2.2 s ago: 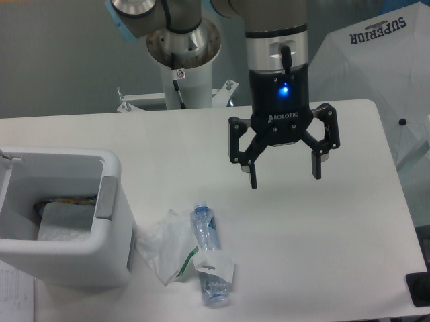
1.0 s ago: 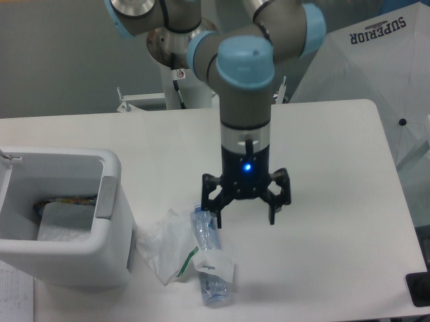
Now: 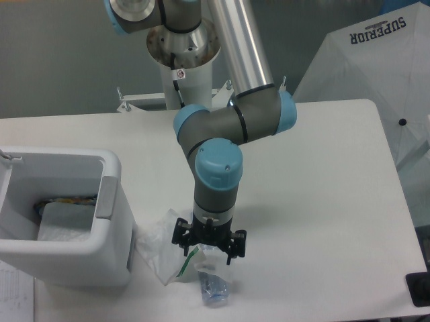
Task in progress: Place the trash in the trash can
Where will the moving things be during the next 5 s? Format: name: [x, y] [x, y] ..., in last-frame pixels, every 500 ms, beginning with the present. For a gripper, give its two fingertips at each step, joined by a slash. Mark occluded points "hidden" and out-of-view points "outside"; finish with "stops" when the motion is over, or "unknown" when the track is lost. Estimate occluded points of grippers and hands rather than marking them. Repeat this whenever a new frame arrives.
white plastic wrapper: [177, 250] [177, 250] [177, 250] [181, 256] [199, 270] [208, 268] [181, 238] [125, 200] [60, 171] [64, 180] [69, 197]
gripper: [227, 260]/[188, 253] [221, 266]/[185, 259] [211, 266]/[193, 262] [204, 265]/[202, 264] [204, 265]/[204, 265] [203, 266]/[203, 266] [193, 214]/[193, 214] [95, 161]/[95, 161] [30, 126]/[30, 126] [41, 146]/[41, 146] [56, 169]/[47, 165]

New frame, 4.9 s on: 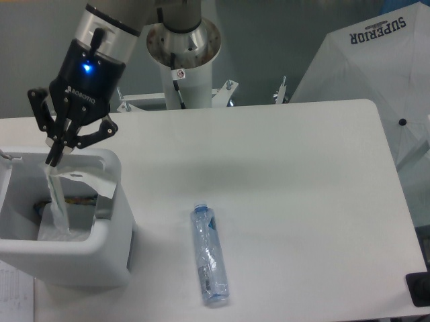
white plastic wrapper: [69, 195] [76, 217] stops
gripper: [54, 166]/[49, 164] [74, 174]/[33, 155] [121, 176]/[71, 156] [242, 235]/[193, 226] [276, 265]/[233, 268] [248, 278]/[209, 281] [244, 284]/[204, 287] [235, 284]/[196, 288] [233, 286]/[195, 290] [236, 286]/[199, 291] [233, 288]/[200, 292]

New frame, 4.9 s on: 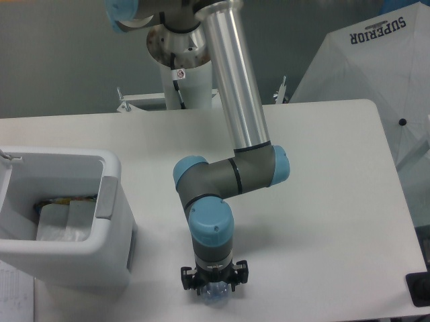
clear plastic bottle: [210, 255] [211, 256] [211, 257] [213, 256] [215, 255] [237, 249] [263, 243] [215, 234] [145, 224] [76, 214] [57, 221]
gripper: [233, 288]/[200, 291] [232, 288]/[201, 291] [229, 288]/[203, 291] [229, 289]/[205, 291] [231, 289]/[206, 292] [258, 286]/[230, 291] [308, 282]/[273, 296] [286, 223]/[243, 239] [158, 222]/[107, 231] [77, 238]/[26, 242] [73, 255]/[23, 259]

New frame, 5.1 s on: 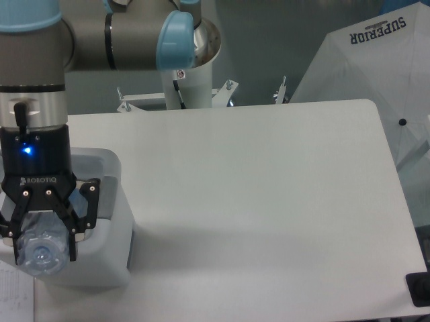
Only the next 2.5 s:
clear plastic bottle: [56, 224] [42, 229] [43, 223] [45, 216] [46, 212] [46, 212]
gripper: [70, 259]/[19, 262] [52, 259]/[1, 262] [60, 235]/[11, 236] [75, 208]/[11, 209] [190, 205]/[132, 217] [272, 196]/[215, 205]

